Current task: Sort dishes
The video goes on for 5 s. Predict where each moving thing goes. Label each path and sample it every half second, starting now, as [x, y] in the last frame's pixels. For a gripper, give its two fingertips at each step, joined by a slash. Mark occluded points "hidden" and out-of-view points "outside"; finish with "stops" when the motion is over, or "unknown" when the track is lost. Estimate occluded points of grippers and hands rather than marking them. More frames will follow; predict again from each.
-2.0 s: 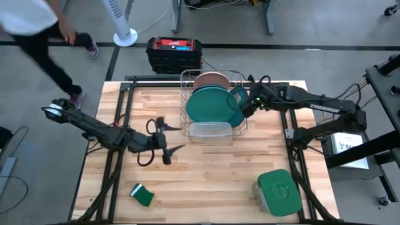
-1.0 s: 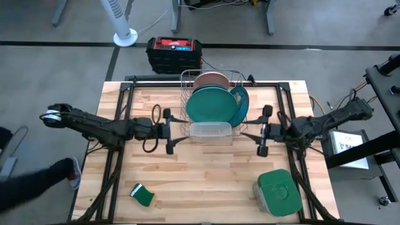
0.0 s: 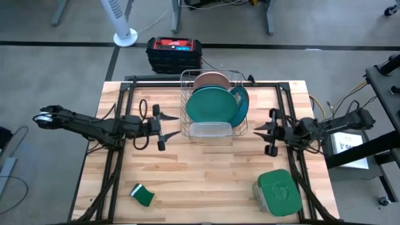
robot's left gripper: [179, 120]/[181, 132] [180, 119]/[181, 131] [178, 113]/[181, 125] [170, 102]/[174, 109] [157, 89]/[158, 90] [127, 83]/[127, 83] [123, 80]/[123, 80] stops
robot's right gripper: [255, 132]/[255, 130] [266, 129]/[267, 128] [260, 143]/[260, 143] [258, 148]/[258, 147] [257, 145]/[257, 145] [256, 140]/[256, 140] stops

